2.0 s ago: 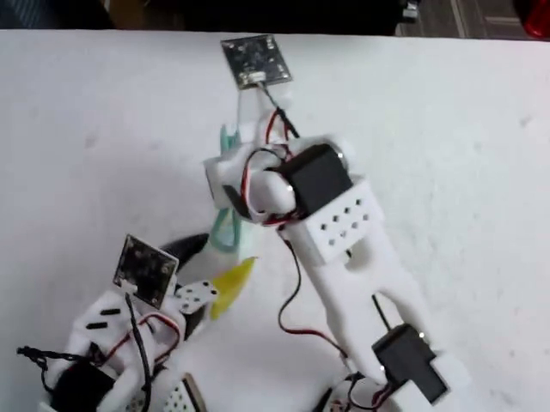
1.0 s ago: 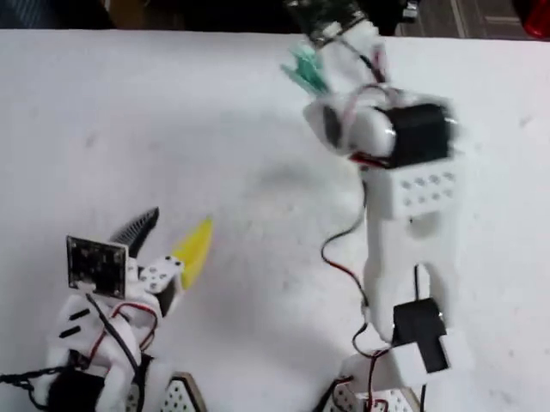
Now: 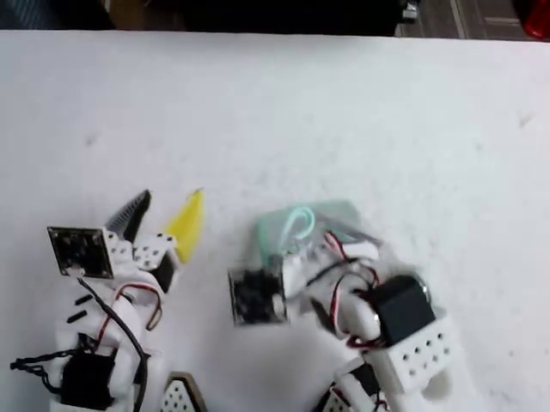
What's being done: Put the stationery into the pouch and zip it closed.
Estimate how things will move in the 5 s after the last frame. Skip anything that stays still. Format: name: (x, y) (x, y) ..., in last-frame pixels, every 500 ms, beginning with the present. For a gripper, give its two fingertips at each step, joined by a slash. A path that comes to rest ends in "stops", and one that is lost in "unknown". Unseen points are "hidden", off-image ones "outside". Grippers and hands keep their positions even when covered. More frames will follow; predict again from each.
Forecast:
translucent teal zipper pouch: (325, 259) (333, 260) (332, 251) (323, 255) (318, 239) (313, 225) (305, 217) (297, 210) (288, 210) (278, 241) (265, 280)
dark red pen: (346, 229) (349, 230) (353, 233) (347, 240) (335, 212) (326, 190) hidden hidden hidden hidden hidden
white and green eraser: (335, 241) (335, 243) (339, 242) (331, 245) (321, 222) (313, 203) hidden hidden hidden hidden hidden
left gripper: (148, 190)/(201, 189) (224, 209)/(255, 227) (273, 203)/(294, 218) (285, 183)/(315, 200) (274, 200)/(299, 231) (257, 208)/(282, 250) (221, 185)/(259, 225) (185, 161)/(236, 200) (159, 152)/(219, 193) (174, 203)/(226, 258) (188, 231)/(234, 299)
right gripper: (311, 278)/(317, 270) (315, 289)/(319, 279) (310, 276)/(315, 266) (298, 282)/(300, 272) (299, 259)/(301, 248) (300, 239)/(302, 226) (299, 232)/(304, 216) (299, 225)/(307, 205) (295, 226)/(304, 202) (281, 260)/(282, 231) (272, 304)/(264, 277)

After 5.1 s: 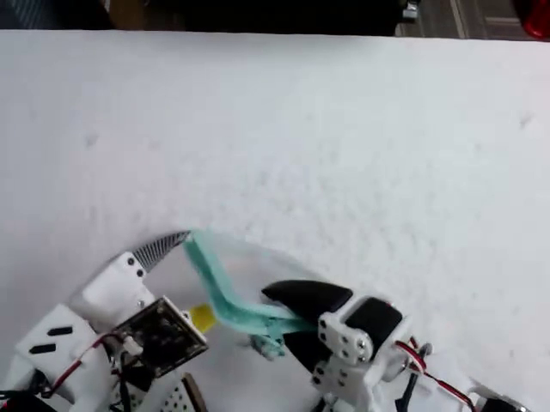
translucent teal zipper pouch: (261, 291) (265, 304) (289, 254) (282, 190) (240, 178) (240, 177) (239, 177) (235, 176) (237, 177) (232, 198) (222, 200)
dark red pen: hidden (292, 271) (313, 209) (302, 170) hidden hidden hidden hidden hidden (227, 210) (221, 213)
white and green eraser: hidden hidden (291, 221) (285, 183) hidden hidden hidden hidden hidden hidden hidden
tan pencil: hidden (230, 275) (255, 226) (256, 202) hidden hidden hidden hidden hidden hidden hidden
left gripper: (192, 231)/(235, 300) (227, 248)/(244, 330) (248, 250)/(255, 264) (248, 202)/(256, 207) (221, 186)/(235, 190) (220, 186)/(234, 189) (220, 186)/(233, 188) (217, 185)/(231, 187) (219, 189)/(237, 194) (209, 203)/(244, 215) (202, 207)/(231, 216)
right gripper: (272, 316)/(262, 291) (272, 329)/(261, 305) (273, 314)/(269, 294) (291, 211)/(327, 164) (304, 176)/(359, 140) (275, 168)/(317, 143) (259, 154)/(290, 129) (259, 142)/(274, 128) (257, 161)/(267, 155) (233, 231)/(239, 223) (231, 248)/(249, 215)

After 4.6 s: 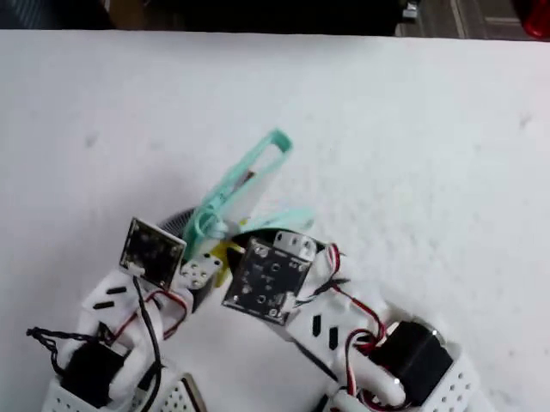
translucent teal zipper pouch: (230, 203) (220, 199) (215, 197) (215, 200) (215, 207) (217, 216) (221, 221) stops
dark red pen: (227, 210) (219, 213) hidden hidden hidden hidden hidden (229, 237) stops
left gripper: (206, 206)/(245, 220) (200, 208)/(228, 216) (198, 209)/(220, 214) (199, 211)/(222, 216) (194, 196)/(225, 206) (189, 201)/(217, 204) (194, 208)/(215, 211) stops
right gripper: (227, 247)/(232, 238) (232, 248)/(254, 210) (216, 237)/(245, 186) (205, 213)/(212, 201) (227, 187)/(237, 176) (236, 162)/(247, 153) (252, 141)/(262, 134) (270, 121)/(279, 115) (285, 113)/(295, 107) (305, 120)/(314, 115) (347, 156)/(356, 151)

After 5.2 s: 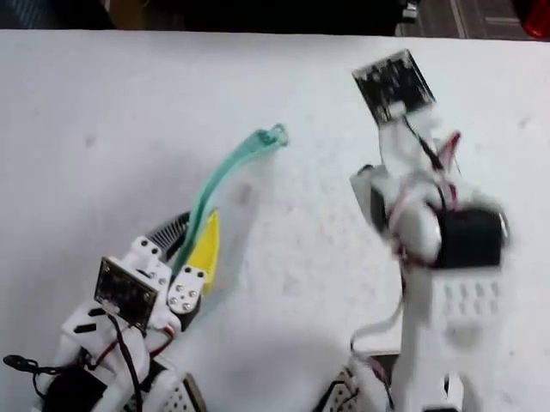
translucent teal zipper pouch: (223, 220) (223, 220) (222, 220) (222, 220) (227, 224) (232, 227) (225, 227) (229, 194) (259, 190) (288, 216) (274, 224)
dark red pen: (232, 235) (232, 235) hidden hidden hidden hidden hidden hidden hidden (266, 181) (253, 189)
white and green eraser: hidden hidden hidden hidden hidden hidden hidden hidden hidden (274, 198) (261, 205)
tan pencil: hidden hidden hidden hidden hidden hidden hidden hidden hidden (260, 224) (247, 231)
left gripper: (196, 210)/(217, 210) (196, 211)/(217, 211) (195, 211)/(215, 214) (194, 211)/(215, 213) (202, 212)/(219, 217) (213, 212)/(225, 225) (210, 215)/(233, 232) (164, 213)/(212, 229) (143, 198)/(199, 212) (153, 184)/(206, 194) (155, 183)/(206, 192)
right gripper: (364, 171)/(372, 166) (332, 147)/(339, 142) (231, 145)/(239, 139) (200, 156)/(222, 148) (216, 174)/(247, 165) (228, 187)/(253, 178) (223, 182)/(237, 177) (224, 157)/(233, 153) (282, 158)/(291, 155) (350, 181)/(360, 180) (335, 202)/(346, 200)

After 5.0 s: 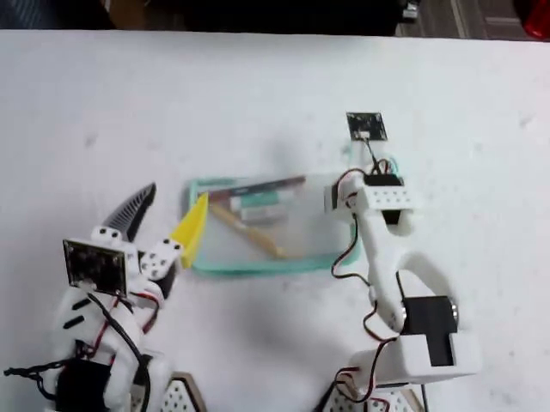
left gripper: (155, 183)/(206, 192) (154, 182)/(185, 188) (153, 181)/(165, 184) (119, 195)/(123, 196) (90, 216)/(94, 217) (132, 223)/(137, 225) (150, 231)/(156, 232) (153, 238)/(158, 240) (157, 244)/(163, 245) stops
right gripper: (335, 202)/(346, 200) (345, 198)/(359, 197) (355, 194)/(371, 194) (401, 217)/(424, 216) (459, 249)/(486, 247) outside (392, 225)/(408, 227) (362, 262)/(375, 261) (344, 284)/(355, 282) stops

